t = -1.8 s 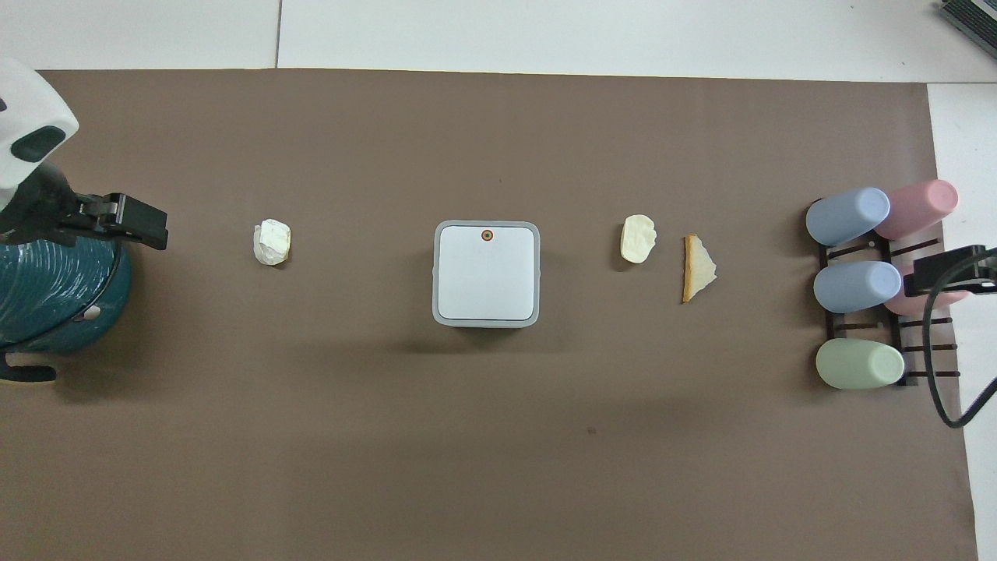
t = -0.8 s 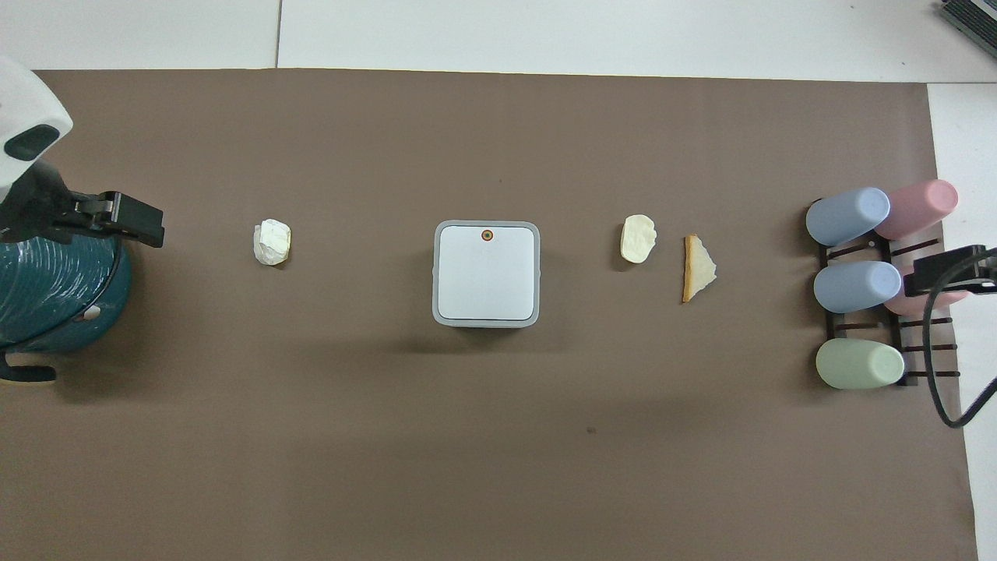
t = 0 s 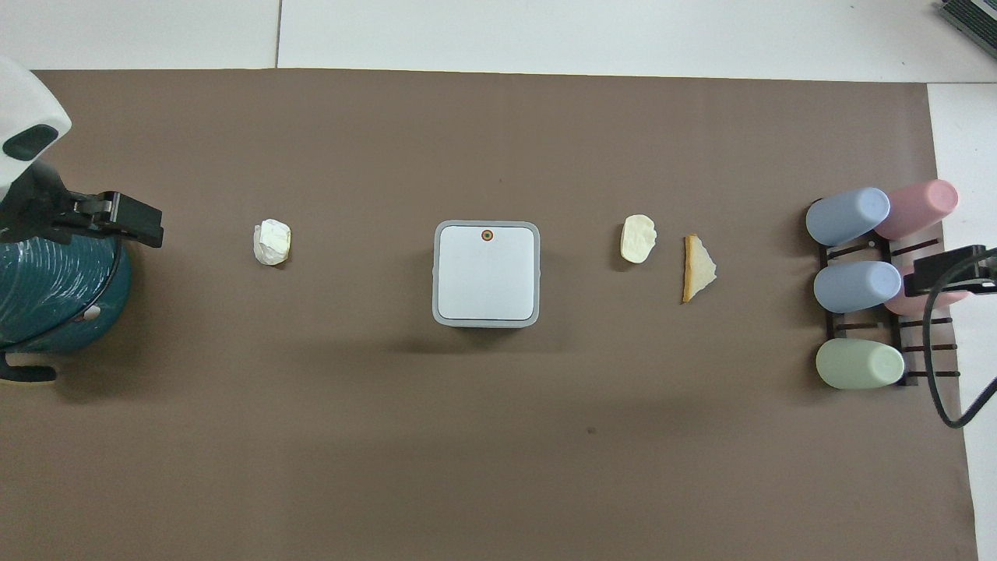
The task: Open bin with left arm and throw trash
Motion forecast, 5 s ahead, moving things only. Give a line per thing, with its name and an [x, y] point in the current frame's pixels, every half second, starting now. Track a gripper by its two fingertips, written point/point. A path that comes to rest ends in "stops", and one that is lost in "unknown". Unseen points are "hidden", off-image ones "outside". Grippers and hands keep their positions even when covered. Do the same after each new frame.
robot's left gripper: [151, 235]/[65, 233] [206, 235]/[120, 229] [355, 252]/[307, 255] [418, 262]/[417, 262] [460, 236]/[459, 236] [473, 223]/[472, 224] [482, 222]/[481, 222] [487, 226]/[486, 226] [487, 226]/[486, 226] [477, 235]/[477, 235] [455, 266]/[454, 266]
robot's right gripper: outside/[913, 286] outside/[913, 286] outside/[913, 286] outside/[913, 286] outside/[916, 286] [992, 279]/[904, 275] [894, 260]/[819, 260] [786, 223]/[724, 230] [746, 213]/[693, 228] [722, 235]/[678, 248] [710, 245]/[678, 255]

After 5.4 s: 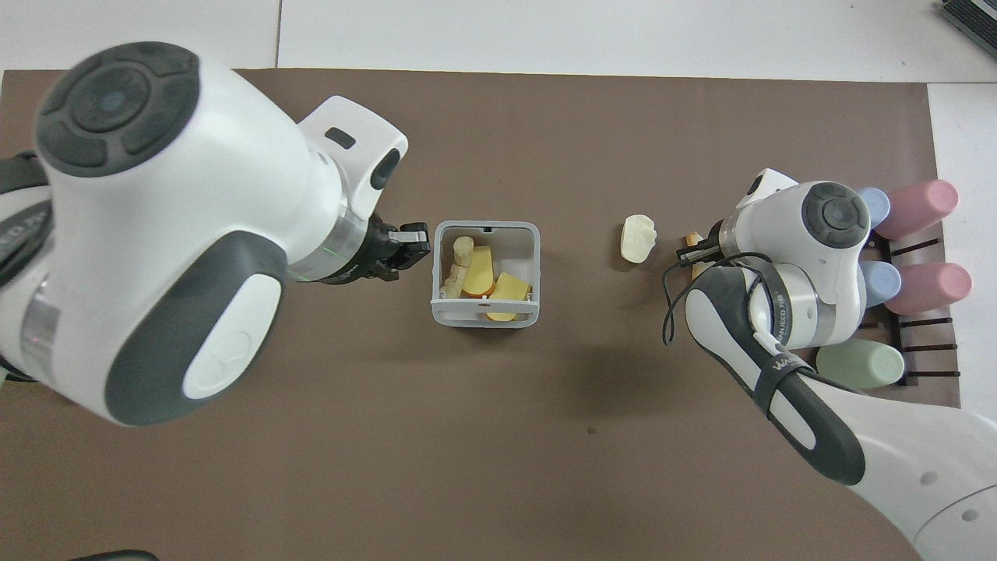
white crumpled paper ball: hidden [273, 242] [273, 242] [273, 242] [273, 242] [273, 242] [273, 242] [273, 242] [276, 240] [289, 231] [356, 234]
bread wedge with crust: [698, 266] [701, 249] [698, 213] [642, 192] [557, 197] [508, 231] [493, 252] [489, 260] stops
robot's left gripper: [395, 268]/[394, 268] [243, 253]/[241, 253] [168, 250]/[166, 250] [181, 236]/[143, 236] [226, 222]/[144, 222] [254, 229]/[186, 231] [275, 231]/[216, 234] [289, 238]/[243, 240] [274, 239]/[269, 239] [270, 221]/[268, 221] [361, 227]/[359, 227]
robot's right gripper: [706, 249]/[689, 254] [701, 236]/[690, 238] [707, 196]/[700, 196] [664, 166]/[657, 164] [559, 180]/[552, 178] [518, 212]/[510, 210] [508, 235]/[500, 233] [513, 244]/[495, 239] [533, 246]/[481, 234] [613, 193]/[556, 173] [718, 186]/[659, 180]

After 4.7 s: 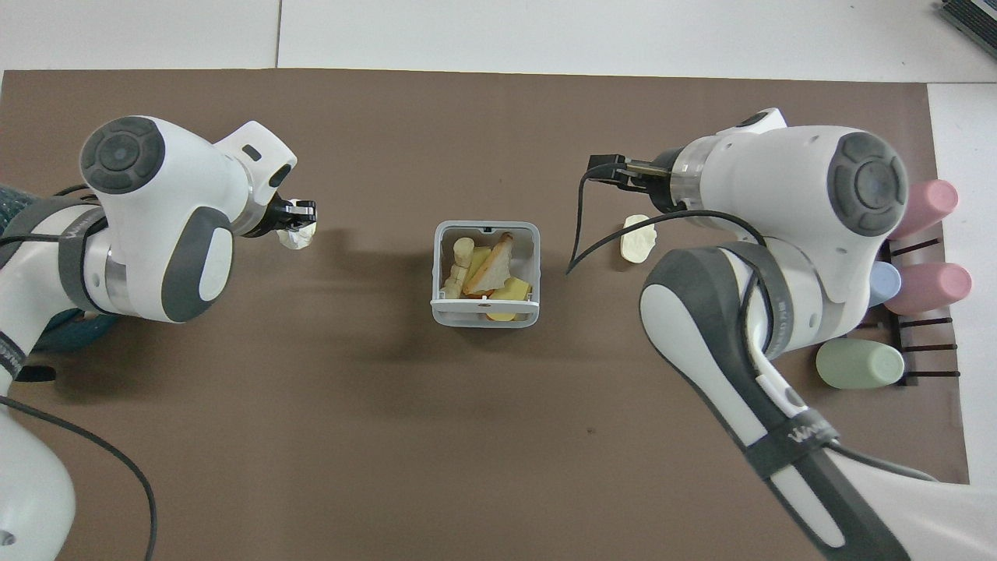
white crumpled paper ball: [296, 228] [389, 241] [475, 271] [481, 283] [493, 290] [500, 297] stops
pale dumpling: [637, 238] [637, 238] [637, 238] [637, 238] [637, 237] [642, 229] [602, 224] [534, 239] [493, 259] [479, 262] [508, 279]
robot's left gripper: [296, 222]/[295, 222] [383, 230]/[381, 231] [470, 257]/[469, 258] [475, 265]/[471, 267] [491, 246]/[439, 267] [403, 193]/[343, 224] [256, 195]/[187, 213] [191, 227]/[111, 223] [198, 234]/[117, 227] [207, 227]/[127, 221] [211, 227]/[129, 221]
robot's right gripper: [659, 187]/[601, 173] [711, 194]/[655, 193] [683, 215]/[633, 220] [664, 233]/[615, 240] [645, 238]/[625, 241] [643, 231]/[636, 232] [611, 213]/[604, 211] [527, 231]/[521, 227] [500, 246]/[494, 243] [501, 266]/[476, 252] [517, 271]/[466, 244]

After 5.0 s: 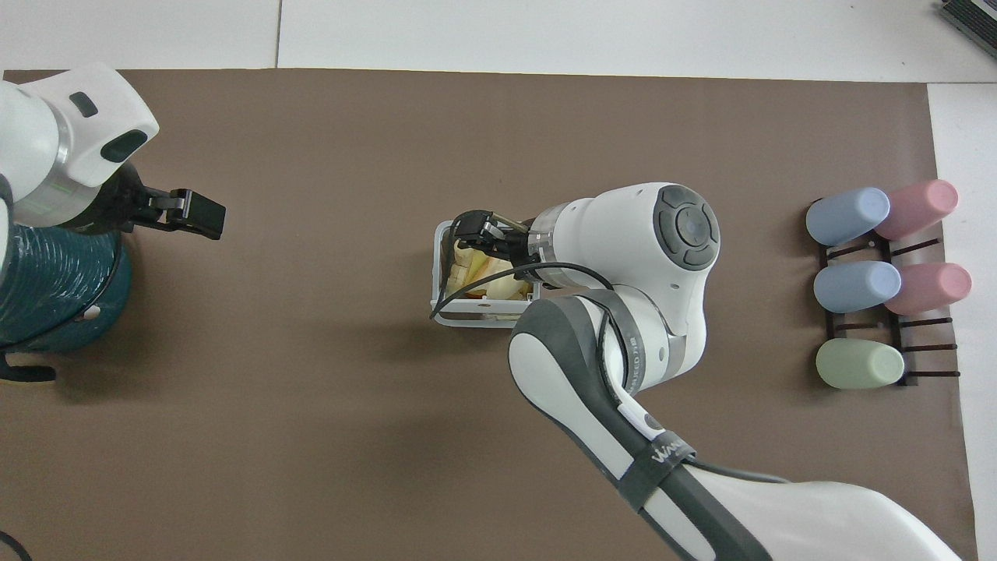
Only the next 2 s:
robot's right gripper: [517, 271]/[466, 243] [610, 204]/[553, 187] [739, 185]/[677, 170] [864, 205]/[788, 192] [993, 256]/[905, 243]

